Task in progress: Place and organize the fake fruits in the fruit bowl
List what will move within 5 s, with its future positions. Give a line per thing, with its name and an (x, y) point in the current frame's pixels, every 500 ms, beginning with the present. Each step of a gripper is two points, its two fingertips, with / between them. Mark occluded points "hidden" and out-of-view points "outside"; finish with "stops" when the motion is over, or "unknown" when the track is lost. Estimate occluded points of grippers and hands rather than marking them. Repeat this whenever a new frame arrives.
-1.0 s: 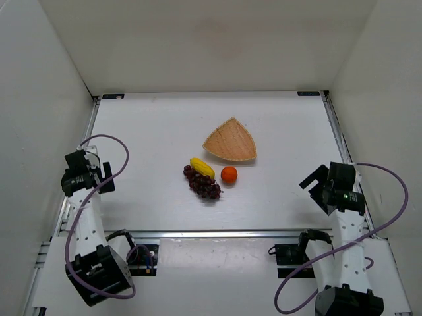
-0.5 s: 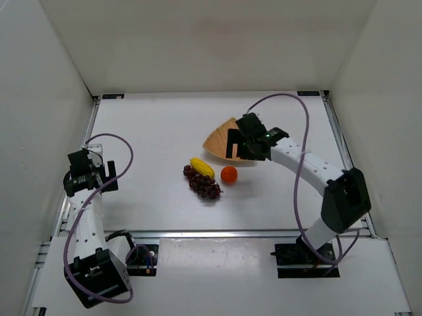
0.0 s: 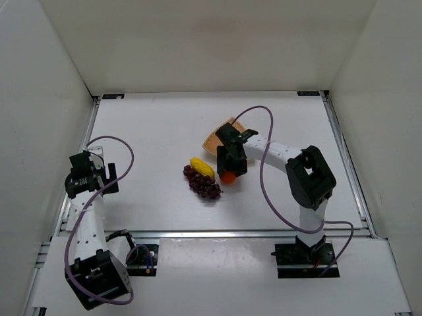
orange fake fruit: (228, 176) (232, 161) (231, 141) (233, 140) (233, 140) (233, 140) (232, 140) (229, 140) stops
dark red grape bunch: (202, 183) (202, 183) (202, 183) (202, 183) (201, 183) (233, 155) (248, 143) (246, 145) stops
yellow oblong fake fruit: (202, 168) (202, 168) (202, 168) (202, 168) hidden (204, 165) (204, 165) (205, 166) (205, 166) (214, 157) hidden
robot's left gripper: (87, 191)/(111, 187) (96, 179)/(120, 180) (116, 165)/(138, 170) (131, 163)/(152, 168) (129, 162)/(150, 167) (132, 162)/(152, 168) (170, 149)/(186, 164) (189, 154)/(202, 171) (196, 162)/(204, 174) (197, 159)/(204, 169) (215, 129)/(224, 136)
robot's right gripper: (221, 175)/(236, 175) (226, 148)/(241, 150) (221, 139)/(241, 141) (192, 178)/(208, 164) (202, 190)/(206, 186) (219, 154)/(226, 152) (242, 143)/(249, 144) (236, 139)/(256, 143) (250, 130)/(271, 136) (256, 138)/(276, 146) (269, 142)/(289, 152)

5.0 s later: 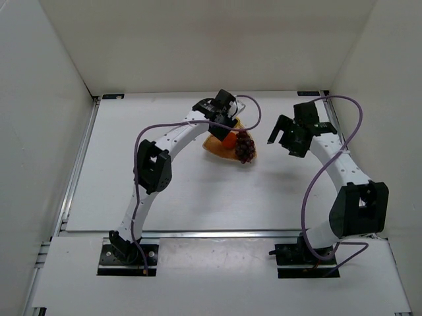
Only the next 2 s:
robot's left gripper: (213, 131)/(222, 139) (205, 140)/(214, 146) (203, 138)/(219, 150) (158, 106)/(179, 115) (101, 172)/(124, 173)
robot's right gripper: (269, 142)/(289, 152) (274, 141)/(294, 152) (275, 140)/(294, 151) (285, 147)/(305, 158) (303, 159)/(324, 173)

